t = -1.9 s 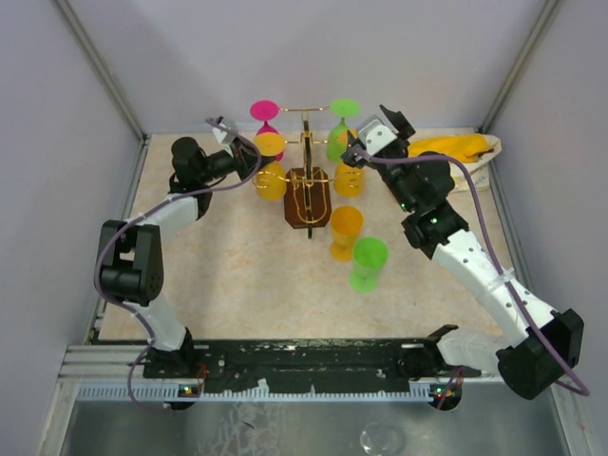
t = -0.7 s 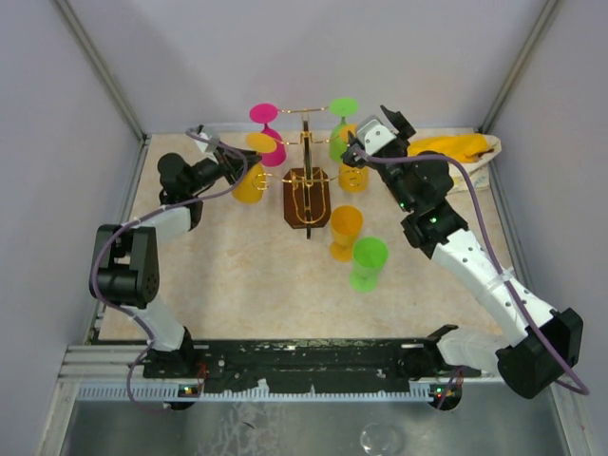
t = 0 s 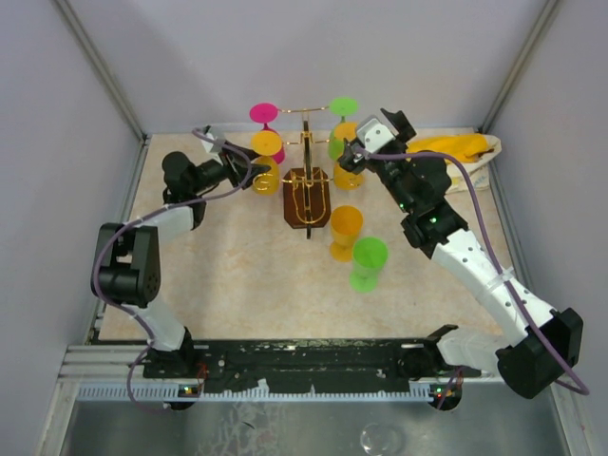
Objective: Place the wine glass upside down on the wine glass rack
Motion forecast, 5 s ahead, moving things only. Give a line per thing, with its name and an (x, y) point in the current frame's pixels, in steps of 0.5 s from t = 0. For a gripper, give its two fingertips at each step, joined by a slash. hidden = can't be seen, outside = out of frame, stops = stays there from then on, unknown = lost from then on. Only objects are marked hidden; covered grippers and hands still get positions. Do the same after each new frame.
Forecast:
green plastic wine glass: (368, 263) (368, 263) (368, 263) (368, 263) (368, 263) (368, 262) (376, 254) (403, 194) (399, 110) (353, 93) (302, 87)
robot's left gripper: (262, 153)/(270, 166) (248, 162)/(261, 175) (209, 148)/(229, 155) (196, 108)/(218, 115) (198, 106)/(219, 112) (198, 107)/(219, 113) (199, 106)/(219, 111) (190, 84)/(214, 83) (207, 109)/(225, 98) (215, 88)/(221, 70) (233, 87)/(231, 67)
robot's right gripper: (347, 136)/(381, 109) (368, 141)/(408, 121) (385, 177)/(421, 169) (382, 222)/(409, 217) (378, 239)/(399, 235) (380, 244)/(388, 242) (390, 240)/(390, 240) (432, 188)/(433, 188) (426, 103)/(426, 102) (357, 70)/(358, 70) (315, 80)/(316, 80)

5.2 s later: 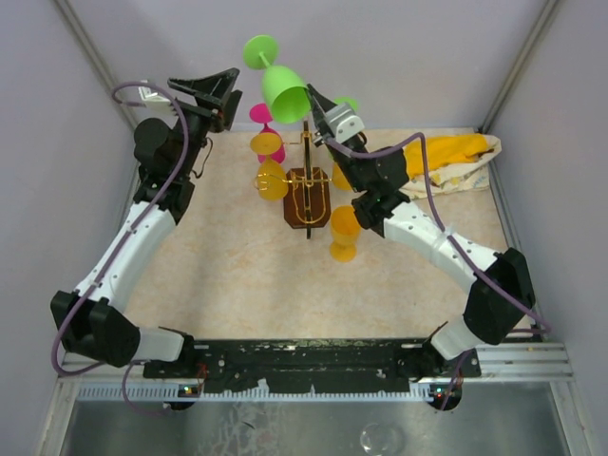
green plastic wine glass: (278, 84) (267, 96) (264, 101) (266, 100) (271, 98) (246, 87) (241, 135) (236, 184) (244, 209) (259, 214) (273, 219)
robot's left gripper: (239, 90)/(235, 69) (250, 93)/(247, 74) (253, 87)/(251, 78) (253, 82)/(252, 78) (251, 74)/(251, 72) (224, 60)/(225, 59) (218, 95)/(220, 96) (227, 161)/(229, 163) (246, 205)/(248, 206) (261, 208)/(263, 210) (273, 202)/(274, 204)
robot's right gripper: (305, 85)/(306, 84) (293, 94)/(294, 94) (288, 101)/(289, 100) (290, 103)/(293, 100) (288, 110)/(301, 99) (291, 118)/(306, 104) (312, 105)/(329, 94) (327, 105)/(344, 95) (330, 105)/(347, 95) (329, 109)/(352, 96) (324, 112)/(363, 91)

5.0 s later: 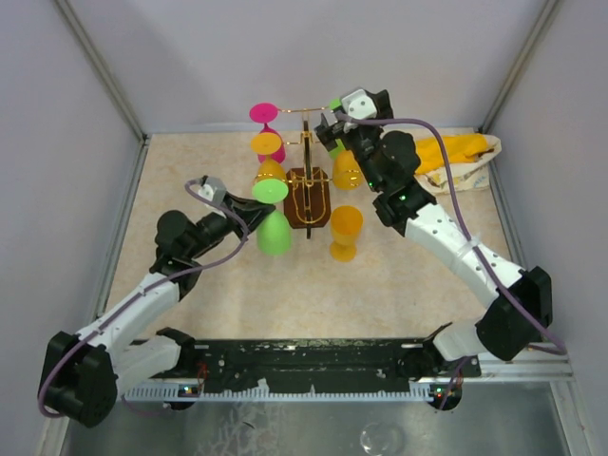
green plastic wine glass: (273, 219) (275, 214) (271, 209) (264, 205) (264, 205) (266, 206) (268, 207) (266, 207) (263, 206) (261, 205) (258, 203)
robot's left gripper: (273, 203)/(274, 205) (274, 198)/(276, 200) (271, 190)/(273, 191) (260, 188)/(262, 189) (256, 183)/(258, 184) (249, 187)/(251, 187) (264, 194)/(266, 195) (252, 192)/(267, 201) (255, 204)/(270, 217) (244, 172)/(261, 189) (241, 166)/(260, 183)
robot's right gripper: (324, 112)/(363, 91) (325, 110)/(365, 89) (325, 113)/(365, 92) (326, 114)/(365, 93) (326, 118)/(365, 96) (326, 118)/(365, 96) (326, 118)/(365, 97) (332, 121)/(371, 102) (394, 119)/(436, 119) (373, 203)/(404, 205) (363, 215)/(392, 218)

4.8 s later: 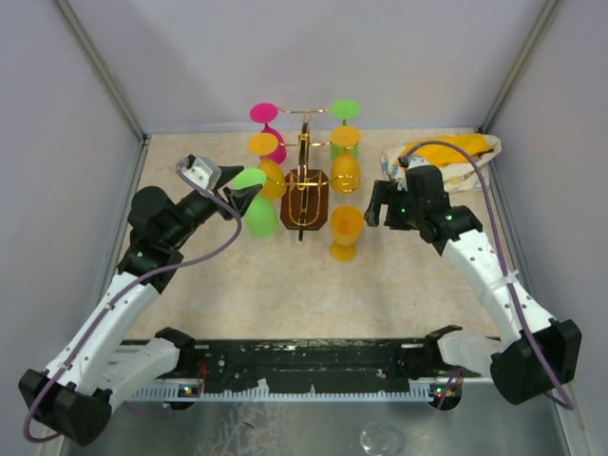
orange plastic wine glass: (346, 232) (346, 232) (346, 232) (346, 232) (346, 232) (345, 232) (345, 232) (361, 225) (389, 213) (417, 200) (427, 122)
robot's left gripper: (244, 168)/(262, 184) (245, 156)/(263, 173) (305, 184)/(314, 206) (340, 227)/(340, 252) (346, 237)/(346, 260) (343, 230)/(344, 253) (342, 229)/(344, 252) (341, 229)/(343, 251) (345, 224)/(348, 248) (377, 190)/(377, 218) (338, 111)/(355, 132)
robot's right gripper: (367, 215)/(396, 217) (360, 217)/(387, 219) (369, 206)/(402, 209) (391, 166)/(428, 172) (397, 166)/(433, 172) (368, 199)/(399, 200) (357, 213)/(383, 212) (359, 219)/(372, 218) (380, 217)/(381, 217) (436, 190)/(436, 190) (453, 117)/(454, 117)

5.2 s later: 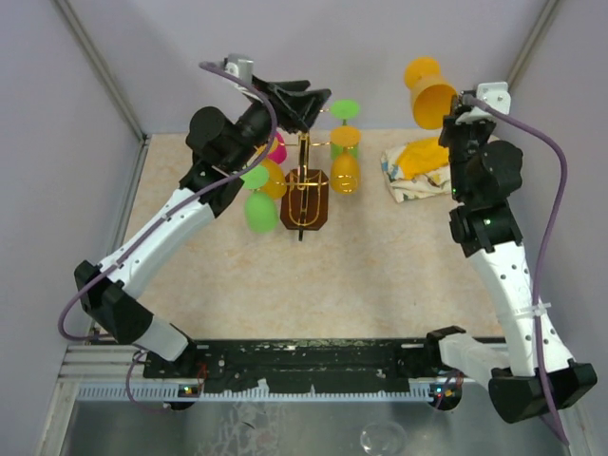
orange plastic wine glass: (430, 94) (362, 79) (327, 84) (323, 85) (309, 104) (306, 104) (304, 104) (302, 103) (307, 98) (309, 97) (309, 103)
robot's left gripper: (310, 83)/(330, 90) (290, 77)/(300, 66) (308, 83)/(309, 70) (305, 82)/(306, 70) (304, 84)/(304, 72) (299, 80)/(299, 70) (300, 81)/(300, 71) (295, 77)/(295, 70) (298, 78)/(298, 70) (295, 80)/(296, 72) (298, 81)/(299, 76)
robot's right gripper: (456, 95)/(457, 95) (388, 79)/(389, 78) (355, 83)/(356, 82) (349, 85)/(350, 85) (336, 102)/(337, 101) (333, 105)/(334, 104) (331, 106)/(332, 106) (331, 107)/(332, 107) (334, 106)/(334, 106) (335, 107)/(335, 106) (336, 111)/(337, 110)

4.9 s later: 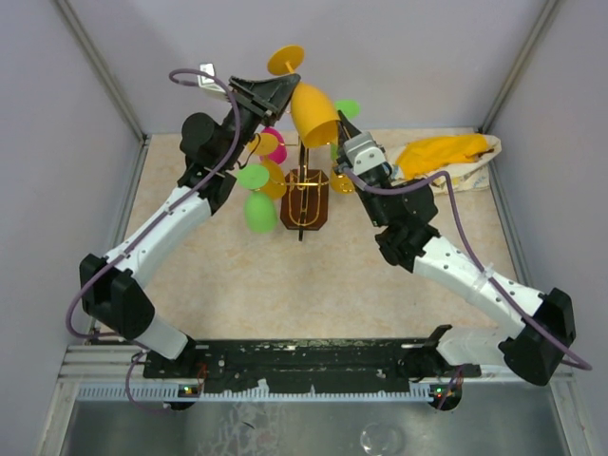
orange plastic wine glass: (309, 103) (309, 104) (304, 101) (279, 93) (300, 172) (310, 221) (317, 215) (325, 206) (330, 203) (334, 204) (339, 201)
robot's left gripper: (297, 80)/(298, 75) (296, 76)/(296, 76) (297, 75)/(297, 75) (265, 63)/(265, 63) (303, 156)/(303, 156) (320, 220)/(320, 220) (323, 200)/(323, 200) (330, 194)/(330, 194) (335, 191)/(335, 191) (338, 191)/(338, 191) (345, 189)/(345, 189)
robot's right gripper: (336, 111)/(337, 110) (334, 115)/(335, 114) (329, 123)/(342, 115) (332, 131)/(375, 111) (374, 94)/(420, 89) (381, 98)/(425, 96) (382, 98)/(426, 96) (383, 98)/(427, 96) stops

